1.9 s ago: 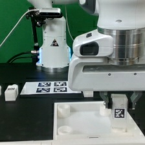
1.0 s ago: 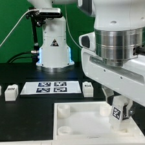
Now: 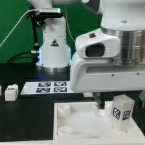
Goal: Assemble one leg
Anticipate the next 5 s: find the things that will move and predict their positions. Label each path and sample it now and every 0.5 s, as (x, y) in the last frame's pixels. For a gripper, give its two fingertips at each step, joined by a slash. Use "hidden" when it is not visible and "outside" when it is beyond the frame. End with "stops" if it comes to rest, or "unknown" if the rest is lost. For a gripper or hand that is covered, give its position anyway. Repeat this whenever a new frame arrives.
white table leg with tags: (122, 113) (122, 113) (121, 113) (121, 114) (120, 114) (121, 114) (119, 114) (119, 114) (119, 114) (120, 114) (121, 114)
gripper: (104, 108)/(136, 106) (110, 111)/(136, 103) (115, 109)/(128, 106) (114, 108)/(128, 107) (115, 106)/(129, 110) (120, 106)/(130, 113) (114, 104)/(137, 115) (106, 108)/(138, 111) (107, 113)/(135, 107) (114, 112)/(128, 108) (115, 111)/(128, 109)

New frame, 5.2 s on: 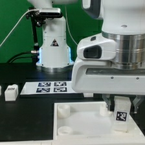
gripper: (115, 111)/(129, 111) (116, 109)/(129, 114) (118, 109)/(127, 116) (112, 106)/(135, 119) (105, 110)/(137, 113) (106, 113)/(135, 109) (113, 112)/(127, 110) (113, 111)/(128, 111) (115, 109)/(128, 114) (119, 108)/(126, 115) (119, 107)/(126, 117)

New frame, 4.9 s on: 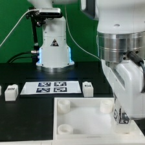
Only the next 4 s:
white square tabletop with sockets: (94, 118) (94, 121) (94, 121) (94, 121) (94, 121) (94, 121) (94, 118) (94, 115) (93, 119)
gripper: (120, 108)/(125, 116) (115, 105)/(133, 121) (108, 108)/(139, 116) (107, 111)/(139, 114) (115, 112)/(130, 113) (116, 111)/(129, 115) (119, 110)/(128, 116) (122, 109)/(124, 117) (122, 105)/(124, 122)

